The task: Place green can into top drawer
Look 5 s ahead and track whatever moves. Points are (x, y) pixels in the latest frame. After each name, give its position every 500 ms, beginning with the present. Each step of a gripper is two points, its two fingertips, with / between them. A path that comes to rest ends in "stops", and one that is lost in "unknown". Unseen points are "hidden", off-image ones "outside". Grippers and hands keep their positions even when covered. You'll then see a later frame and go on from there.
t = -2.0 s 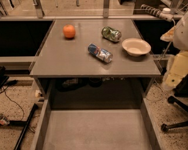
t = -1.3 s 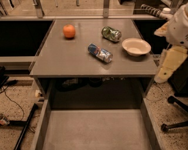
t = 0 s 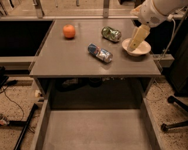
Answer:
robot gripper with yellow fingers: (130, 50)/(130, 12) (128, 49)/(129, 11) (124, 44)/(127, 7) (119, 38)/(126, 4) (116, 37)/(125, 8) (112, 36)/(125, 12) (109, 34)/(124, 14) (110, 34)/(125, 14) (113, 33)/(129, 12) (111, 34)/(127, 12) (108, 35)/(124, 14)

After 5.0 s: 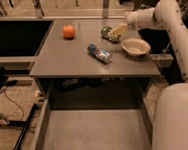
robot gripper with yellow fingers: (108, 35)/(124, 14) (109, 35)/(124, 13) (108, 35)/(123, 14) (108, 36)/(122, 16) (108, 38)/(121, 18) (107, 40)/(120, 20) (106, 41)/(119, 22) (107, 40)/(117, 25) (108, 38)/(116, 27) (109, 37)/(115, 29) (109, 37)/(115, 29)

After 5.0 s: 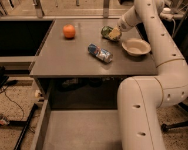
green can: (111, 33) (110, 34) (111, 31) (117, 27) (125, 23) (144, 8) (157, 0) (152, 24) (146, 33) (143, 43) (138, 62)
robot gripper with yellow fingers: (109, 37)/(115, 29) (108, 37)/(114, 29) (110, 35)/(116, 26) (116, 31)/(122, 21) (125, 28)/(131, 17) (142, 14)/(149, 3) (155, 6)/(162, 0) (147, 33)/(159, 18) (143, 41)/(153, 26) (139, 51)/(149, 36) (135, 71)/(144, 55)

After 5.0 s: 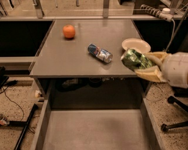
green can: (138, 62) (137, 73) (135, 83) (130, 92) (117, 98) (104, 111) (97, 119) (99, 119) (99, 119) stops
robot gripper with yellow fingers: (135, 71)/(144, 55) (134, 82)/(142, 66) (133, 92)/(140, 77) (128, 100)/(135, 86) (116, 107)/(121, 91) (104, 118)/(107, 103) (97, 126)/(99, 111) (98, 126)/(101, 112) (98, 126)/(102, 112) (98, 126)/(102, 111) (99, 132)/(105, 106)

